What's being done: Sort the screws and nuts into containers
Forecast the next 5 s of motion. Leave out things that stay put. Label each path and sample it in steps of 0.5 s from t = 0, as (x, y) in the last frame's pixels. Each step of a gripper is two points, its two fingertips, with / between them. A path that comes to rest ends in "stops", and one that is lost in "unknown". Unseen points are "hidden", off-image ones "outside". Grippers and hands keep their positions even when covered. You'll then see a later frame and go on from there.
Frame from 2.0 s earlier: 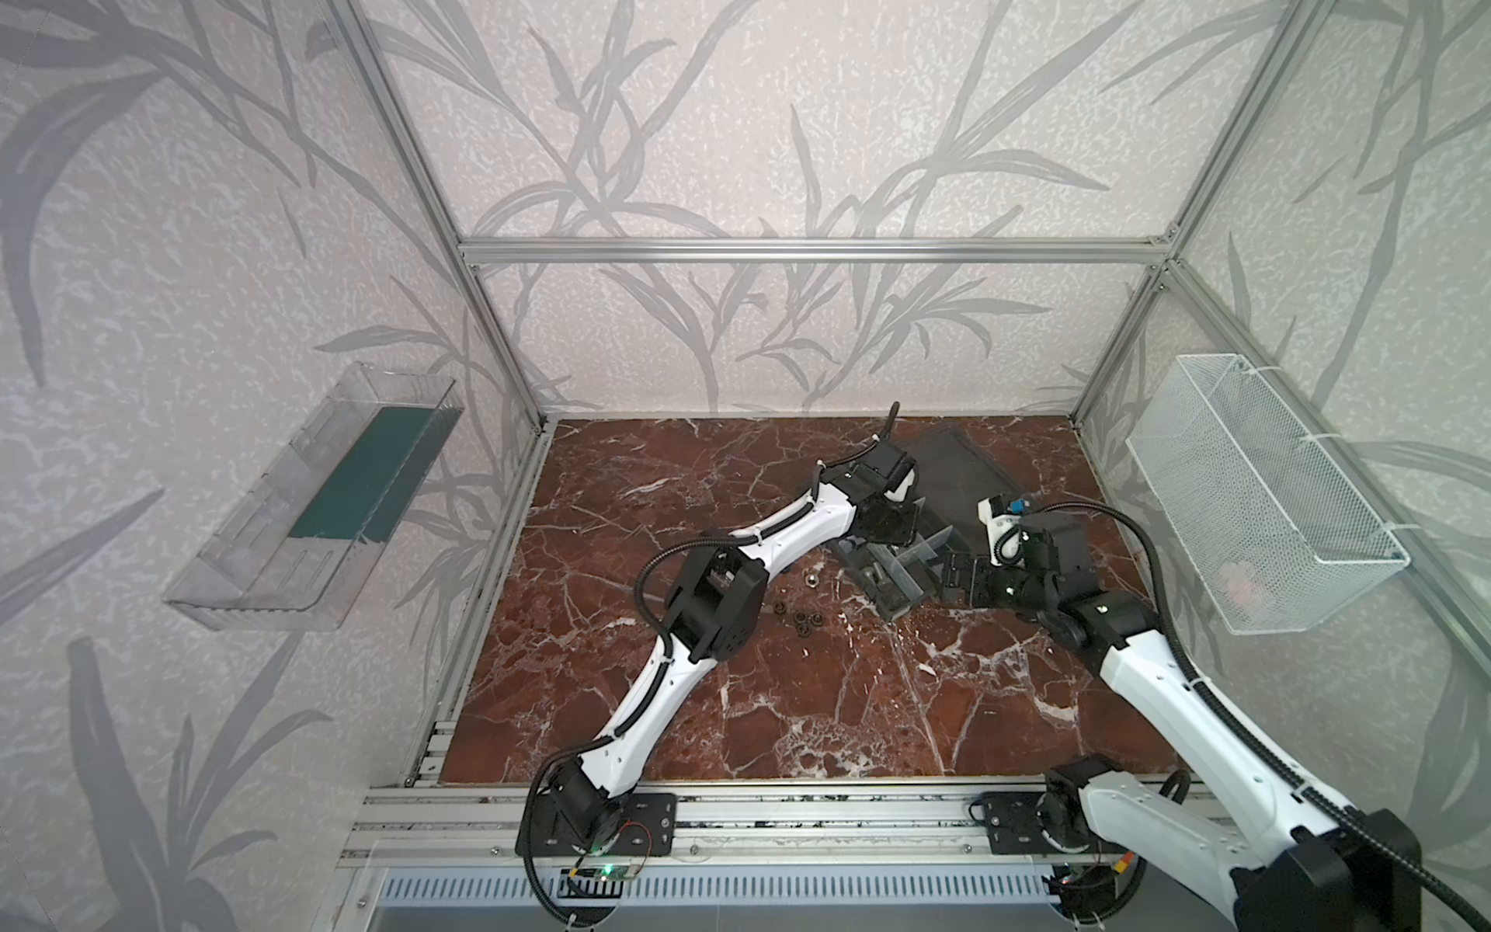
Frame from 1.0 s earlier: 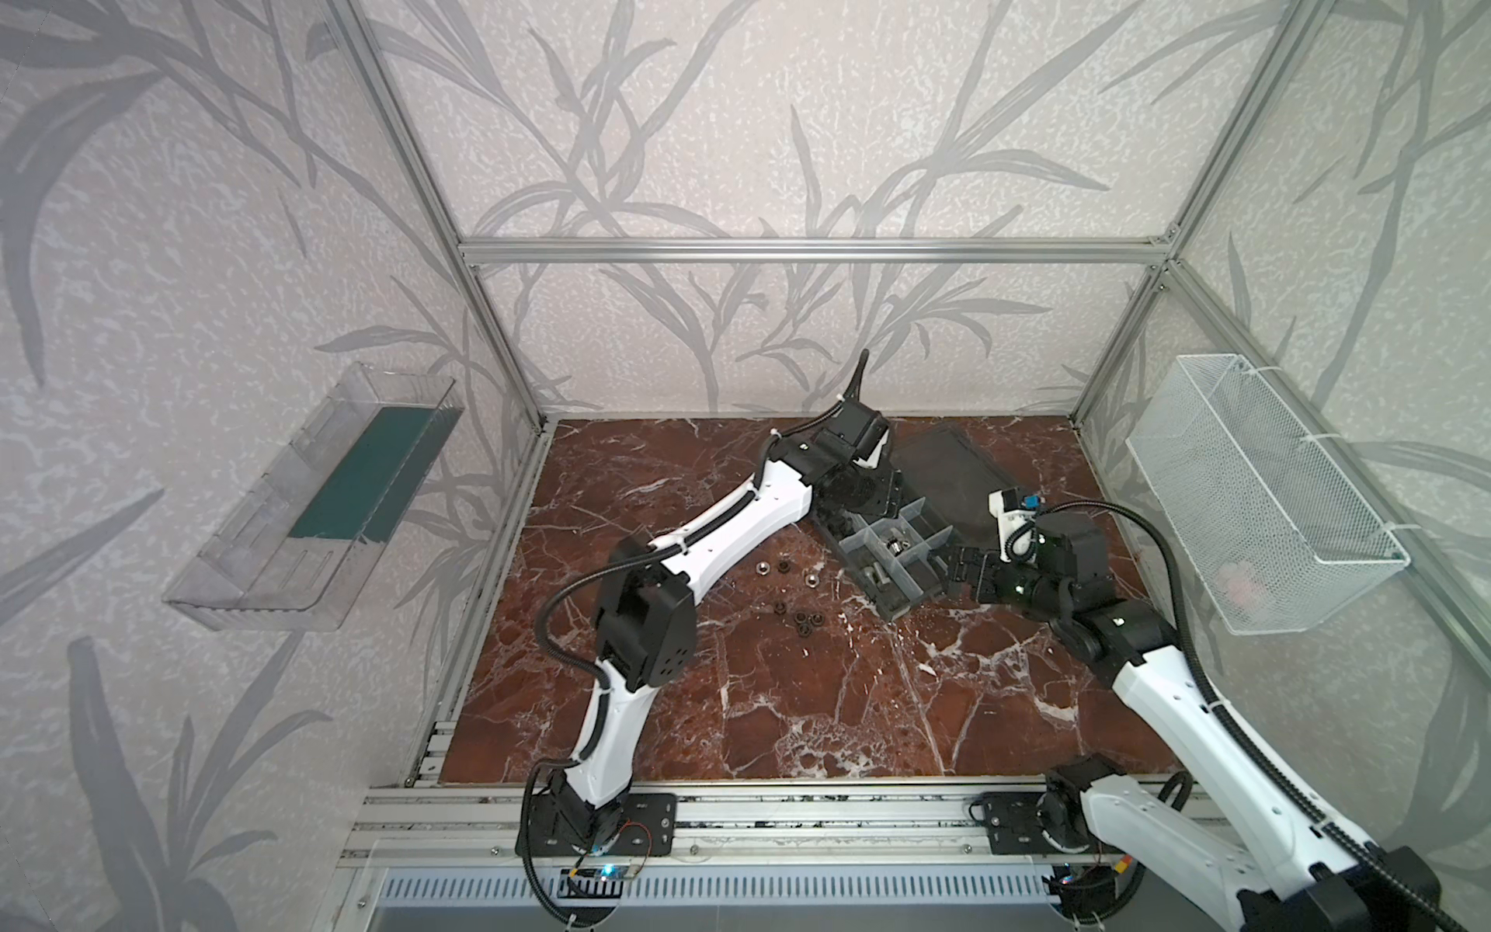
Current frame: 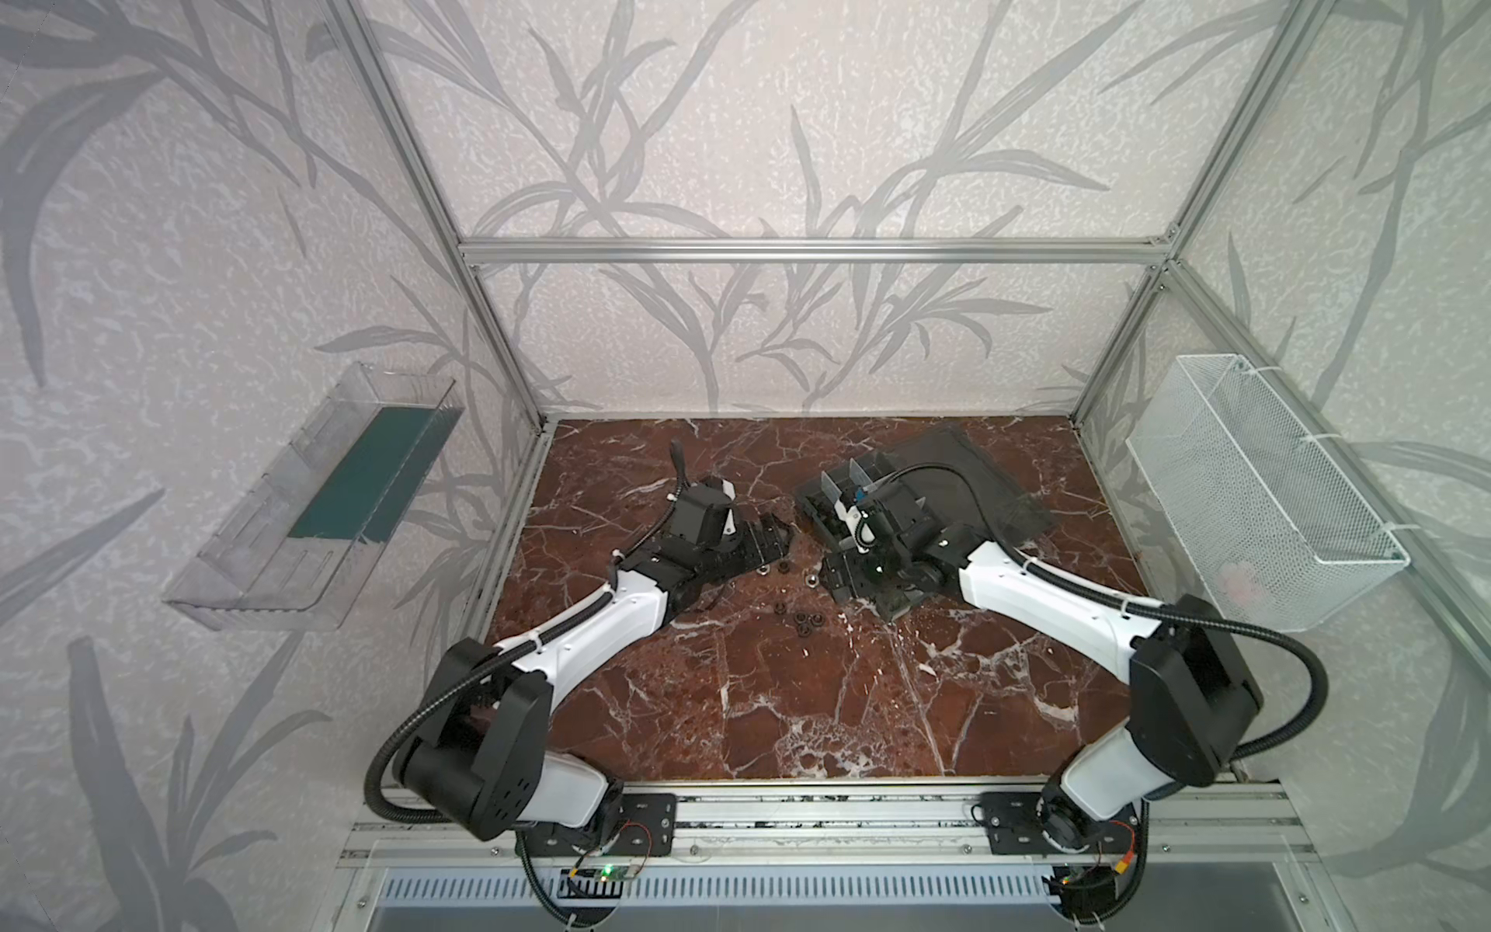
robot's left gripper: (747, 550)/(789, 529) (710, 572)/(748, 546) (715, 576)/(752, 549) (719, 580)/(753, 551) (718, 583)/(751, 553) (713, 576)/(749, 549) (742, 512)/(785, 496) (754, 519)/(800, 512) (753, 519)/(800, 512) (752, 519)/(799, 512) (746, 531)/(794, 523)
robot's right gripper: (819, 580)/(865, 564) (800, 609)/(826, 593) (806, 621)/(826, 610) (811, 627)/(827, 617) (809, 622)/(817, 617) (804, 568)/(813, 564) (842, 481)/(851, 478) (860, 496)/(869, 495) (858, 502)/(871, 499) (857, 501)/(875, 498) (858, 493)/(889, 487)

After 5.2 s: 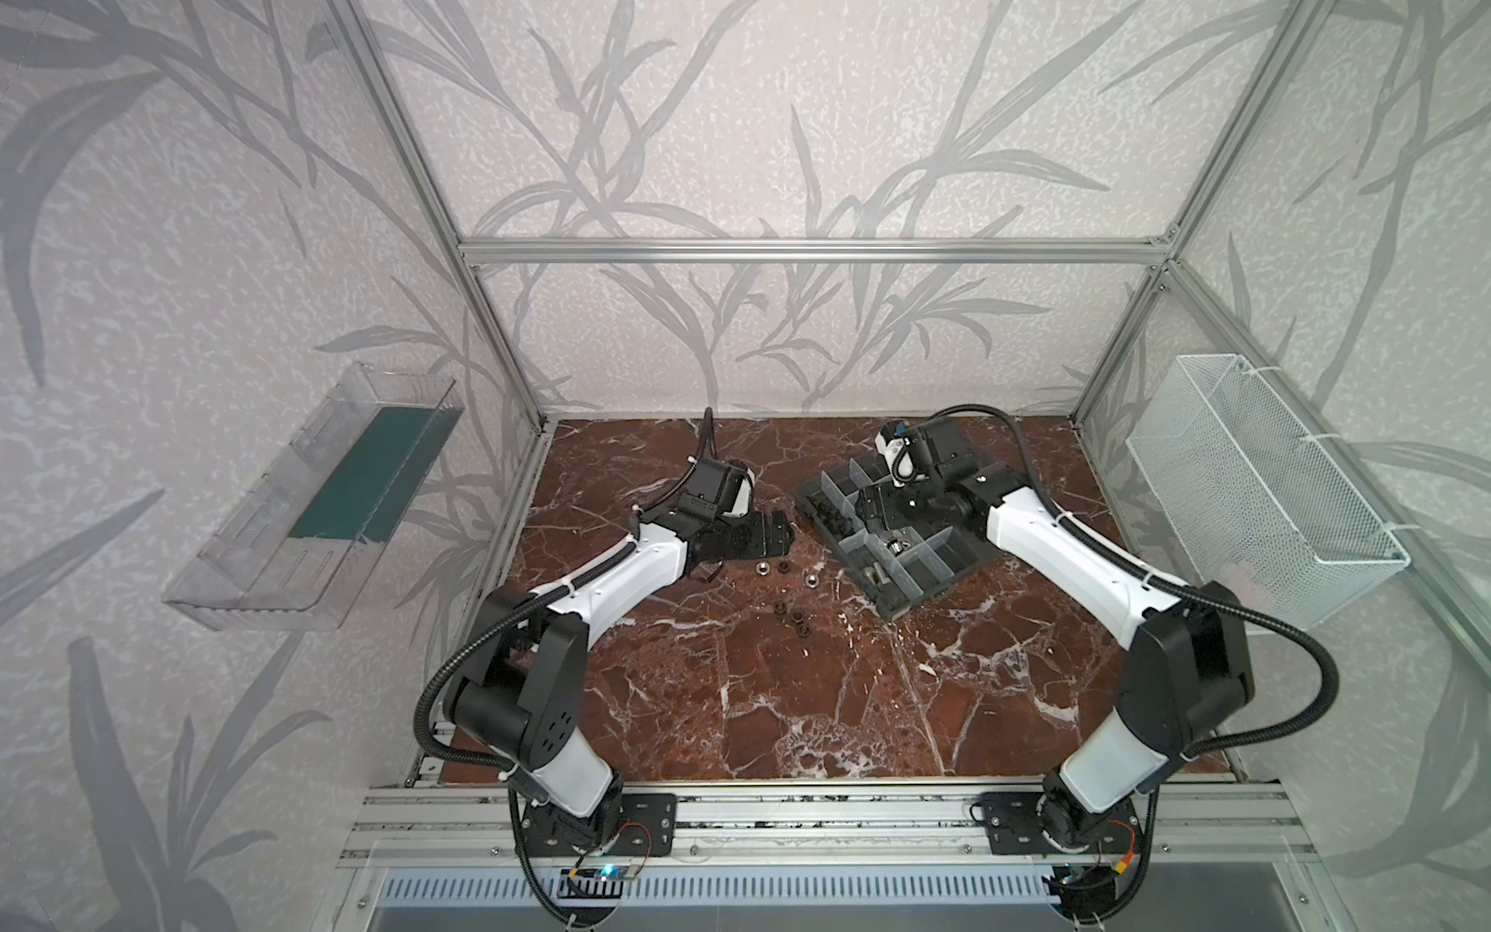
robot's left gripper: (746, 542)/(794, 537) (750, 537)/(801, 539) (760, 549)/(806, 553) (769, 564)/(806, 571) (781, 563)/(810, 570) (780, 571)/(805, 576) (774, 566)/(792, 570) (770, 558)/(785, 559) (775, 558)/(782, 559) (785, 561)/(792, 562) (809, 527)/(816, 528)
robot's right gripper: (856, 509)/(900, 500) (848, 557)/(896, 539) (843, 569)/(892, 543) (830, 575)/(880, 545) (836, 568)/(887, 540) (838, 568)/(889, 540) (835, 569)/(886, 542) (834, 569)/(885, 543) (834, 569)/(885, 543) (840, 564)/(892, 541) (861, 549)/(916, 532)

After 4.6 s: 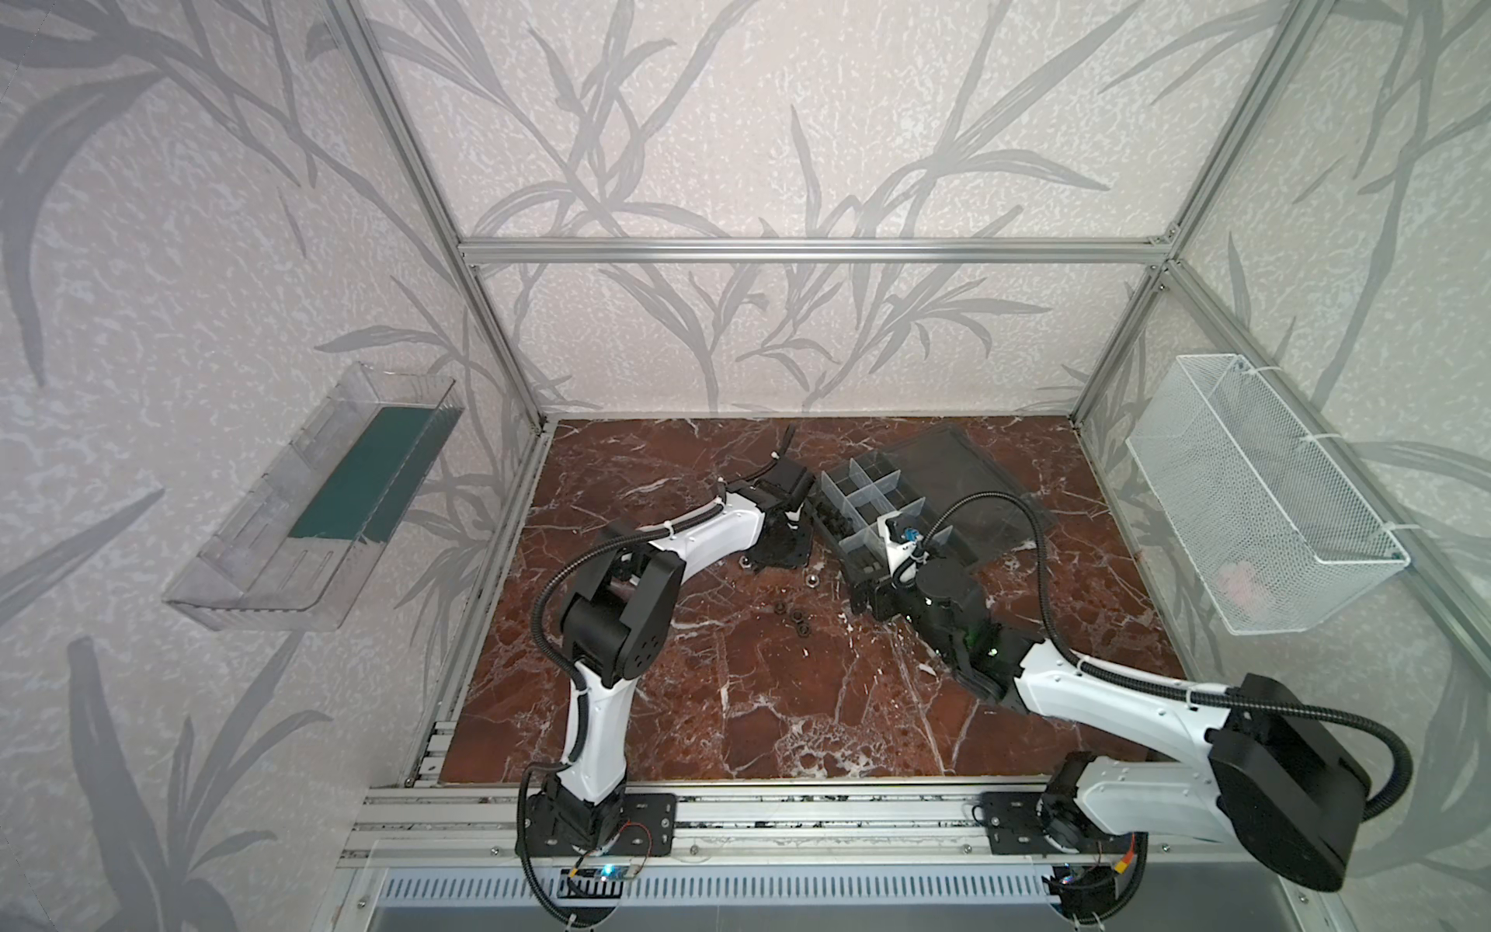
robot's left gripper: (789, 557)/(796, 558) (824, 511)/(830, 512) (872, 500)/(878, 501) (876, 512)/(883, 512) (871, 510)/(888, 512) (858, 498)/(889, 502) (817, 436)/(872, 446) (732, 501)/(789, 508) (691, 579)/(746, 570) (696, 626)/(743, 604) (687, 631)/(732, 602)
robot's right gripper: (842, 562)/(894, 540) (870, 546)/(925, 532) (891, 539)/(947, 533) (898, 539)/(953, 536) (898, 539)/(953, 536) (898, 539)/(953, 536) (893, 545)/(948, 540) (849, 556)/(901, 541) (788, 599)/(831, 565) (799, 644)/(829, 613) (793, 644)/(808, 626)

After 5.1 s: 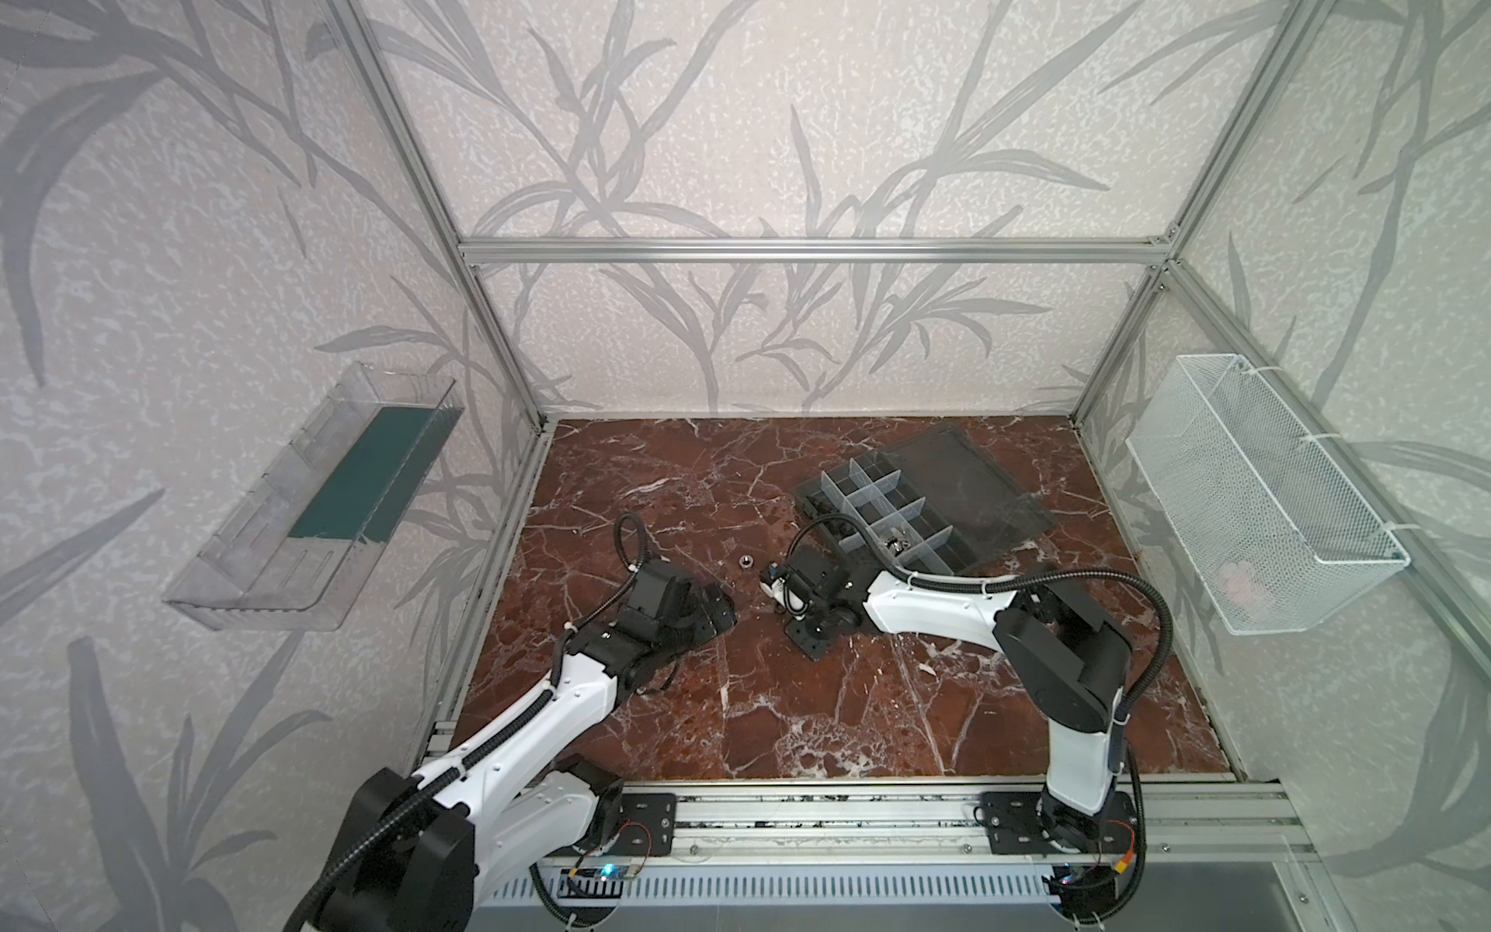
robot's left gripper: (685, 632)/(732, 603) (703, 628)/(748, 604) (719, 618)/(762, 596) (735, 538)/(783, 524) (770, 525)/(816, 517) (773, 520)/(819, 514) (774, 520)/(820, 514) (773, 520)/(820, 515) (770, 522)/(817, 518) (756, 512)/(807, 515) (733, 500)/(788, 509)
robot's right gripper: (794, 642)/(807, 627) (798, 635)/(805, 627) (813, 617)/(821, 610) (834, 561)/(843, 556) (866, 502)/(876, 499) (868, 515)/(877, 512) (867, 514)/(877, 511) (866, 514)/(879, 510) (863, 513)/(882, 508) (869, 490)/(892, 486) (861, 510)/(886, 504)

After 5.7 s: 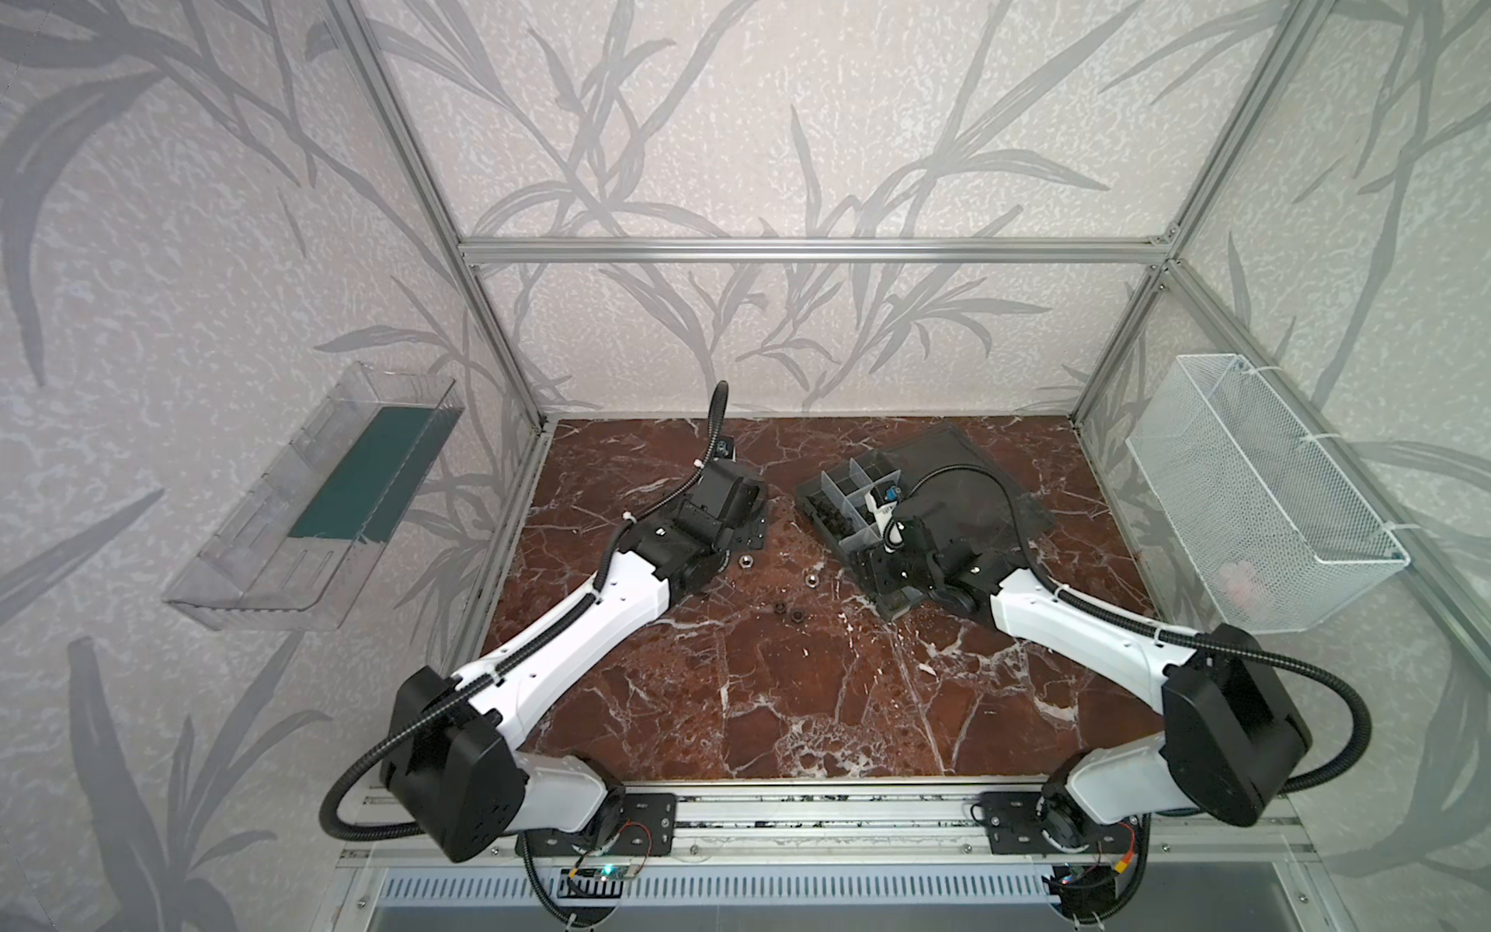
robot's left gripper: (689, 502)/(751, 509) (692, 539)/(753, 543) (730, 600)/(786, 601) (745, 609)/(799, 610) (756, 608)/(797, 607) (765, 606)/(790, 606) (770, 607)/(787, 607) stops

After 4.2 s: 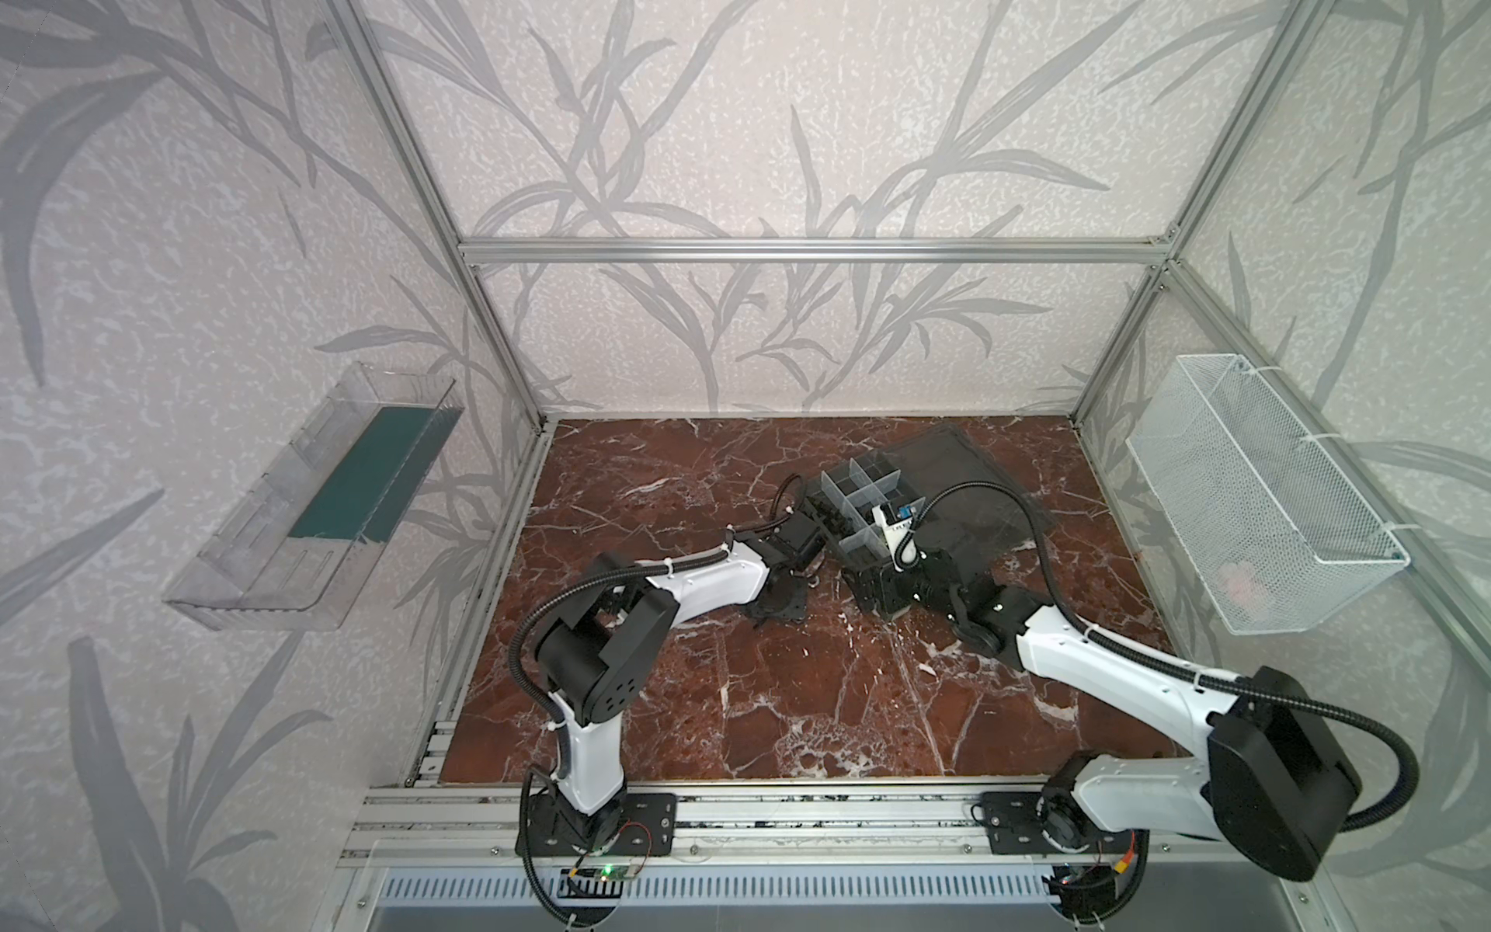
robot's left gripper: (776, 608)/(782, 609) (776, 608)/(782, 608) (785, 588)/(791, 589) (831, 521)/(837, 521) (870, 504)/(876, 504) (878, 509)/(884, 509) (875, 509)/(888, 509) (862, 501)/(889, 501) (819, 475)/(873, 477) (787, 491)/(843, 493) (738, 529)/(787, 519)
robot's right gripper: (843, 572)/(890, 551) (844, 571)/(891, 551) (848, 571)/(897, 550) (861, 564)/(912, 545) (878, 557)/(931, 544) (904, 549)/(957, 548) (902, 548)/(954, 547) (899, 549)/(950, 548) (894, 551)/(944, 549) (884, 558)/(933, 554) (820, 582)/(865, 556)

